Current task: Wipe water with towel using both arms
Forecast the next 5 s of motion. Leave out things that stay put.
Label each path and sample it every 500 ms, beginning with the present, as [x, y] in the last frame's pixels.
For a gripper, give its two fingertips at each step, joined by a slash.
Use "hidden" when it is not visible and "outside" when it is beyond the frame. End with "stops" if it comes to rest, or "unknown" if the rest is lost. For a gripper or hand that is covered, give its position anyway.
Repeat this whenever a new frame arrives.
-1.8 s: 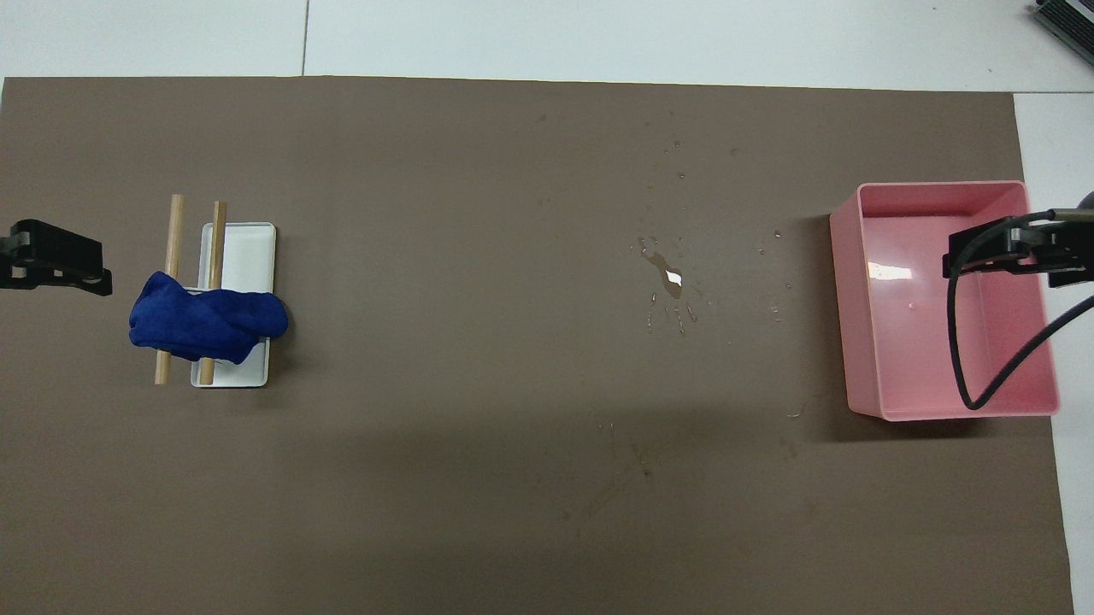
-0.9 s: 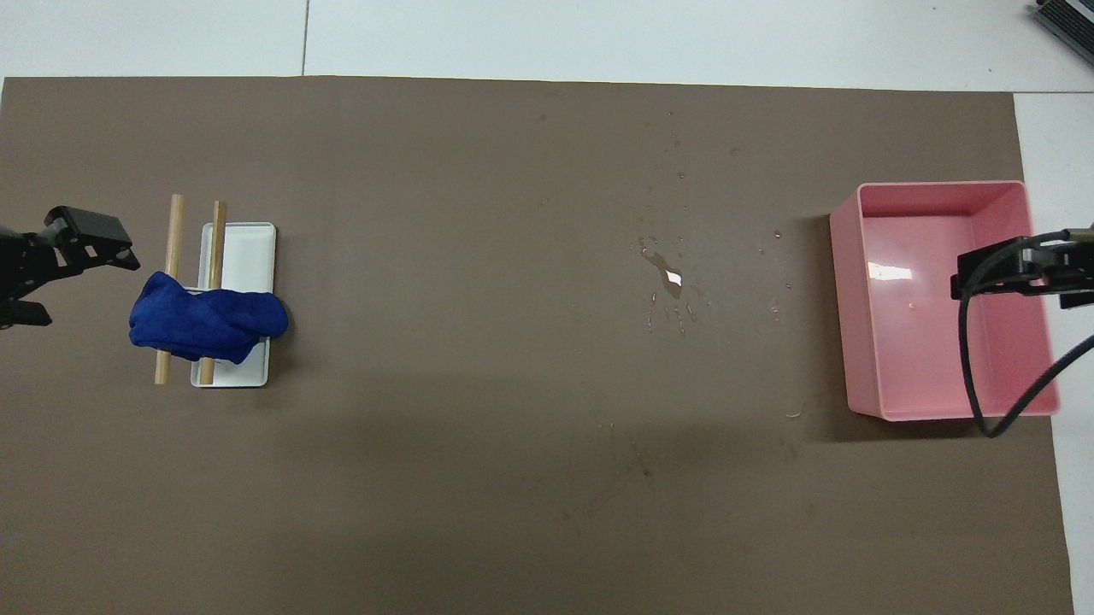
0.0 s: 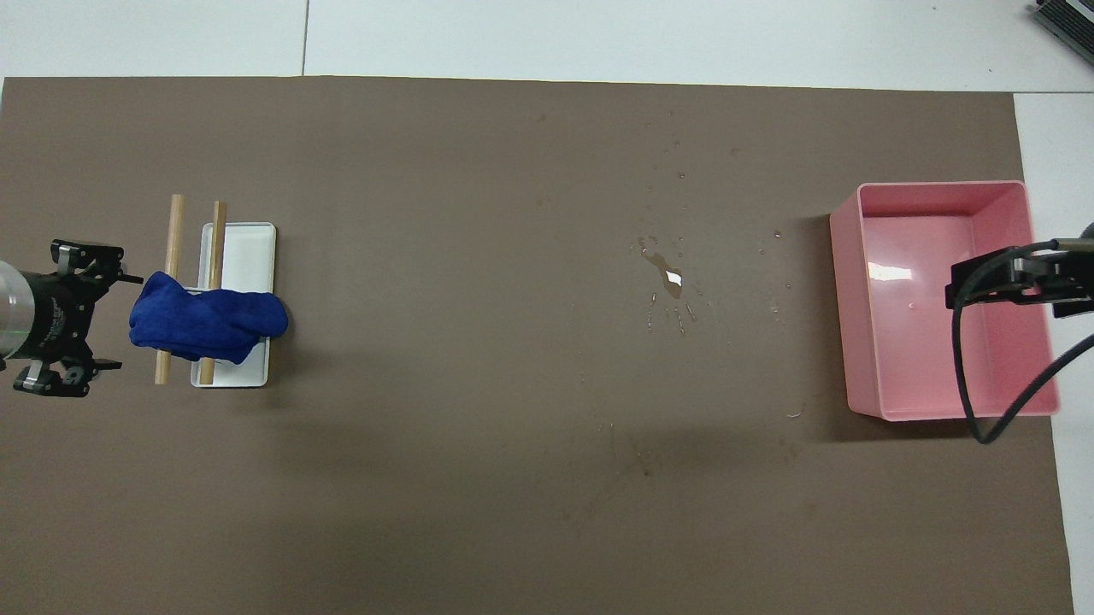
blue towel: [205, 319] [205, 319] [210, 319] [219, 318] [234, 304] [335, 280] [474, 266] [597, 271] [665, 295] [685, 306] [687, 301]
robot's left gripper: [129, 280]/[109, 358] [157, 282]/[149, 354] [172, 272]/[166, 341] [178, 285]/[176, 317] [201, 281]/[199, 298] [301, 248]/[302, 265] [441, 227]/[445, 246] [579, 243]/[585, 263] [676, 303]/[684, 324] [689, 304]/[697, 325] [676, 292]/[685, 313]
robot's right gripper: [1055, 305]/[953, 297] [1049, 313]/[949, 305] [1044, 316]/[945, 309] [1042, 319]/[943, 312] [1041, 309]/[943, 302] [1014, 311]/[920, 296] [871, 336]/[797, 277] [761, 344]/[711, 258] [705, 332]/[669, 246] [709, 338]/[673, 254] [708, 304]/[699, 284]

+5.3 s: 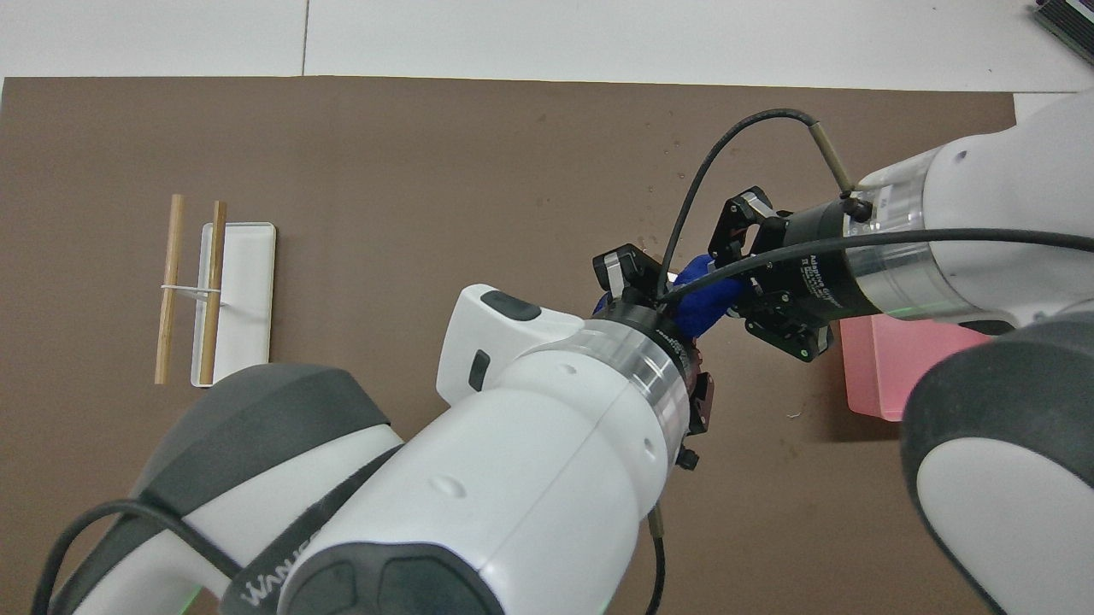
blue towel: [684, 297] [688, 284] [673, 203] [670, 129] [656, 138] [661, 168] [665, 231] [679, 307] [706, 384] [755, 383] [900, 315]
robot's left gripper: [676, 292]/[686, 315] [599, 258]/[623, 357] [397, 228]/[389, 327] [266, 246]/[213, 327] [191, 252]/[107, 300] [137, 248]/[43, 281] [141, 251]/[44, 282] [152, 294]/[55, 320] [163, 290]/[65, 305] [156, 274]/[63, 292] [164, 266]/[71, 284]
robot's right gripper: [709, 301]/[702, 286] [721, 283]/[715, 270] [703, 189]/[698, 178] [702, 101]/[695, 93] [677, 109]/[671, 103] [680, 180]/[674, 174] [690, 250]/[683, 245] [711, 338]/[703, 333] [749, 418]/[740, 413] [783, 389]/[773, 382] [979, 311]/[968, 303]

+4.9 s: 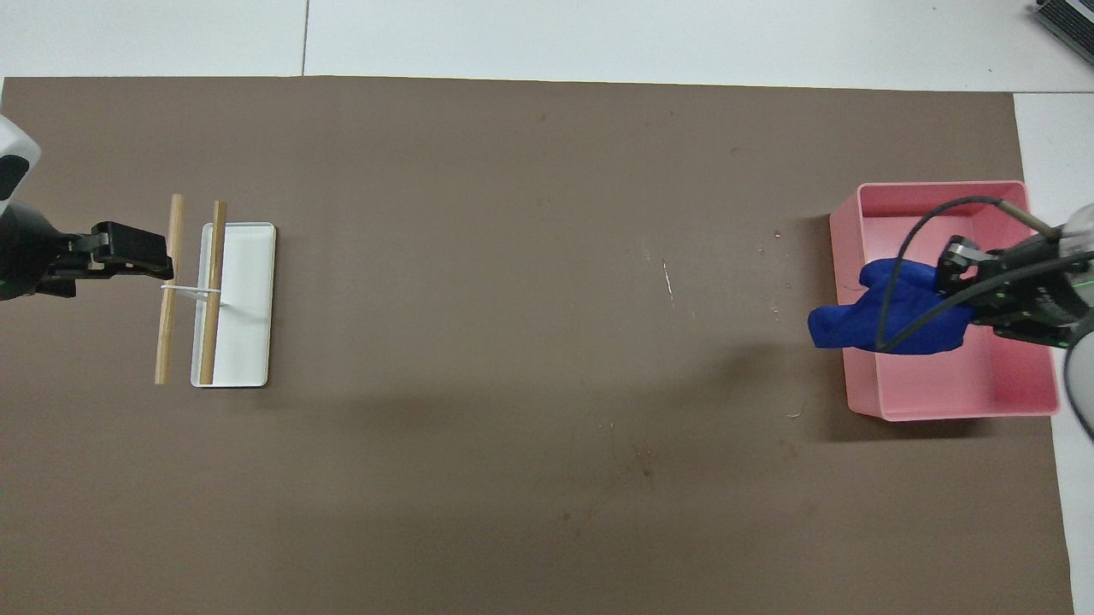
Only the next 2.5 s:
blue towel: [894, 313] [924, 325] [919, 346] stops
robot's left gripper: [163, 267]/[70, 284] [183, 269]/[89, 282] stops
robot's right gripper: [945, 315]/[933, 307] [1003, 311]/[993, 306] [971, 341]/[943, 328] [1002, 315]/[927, 296] [949, 307]/[862, 306] [986, 290]/[886, 289]

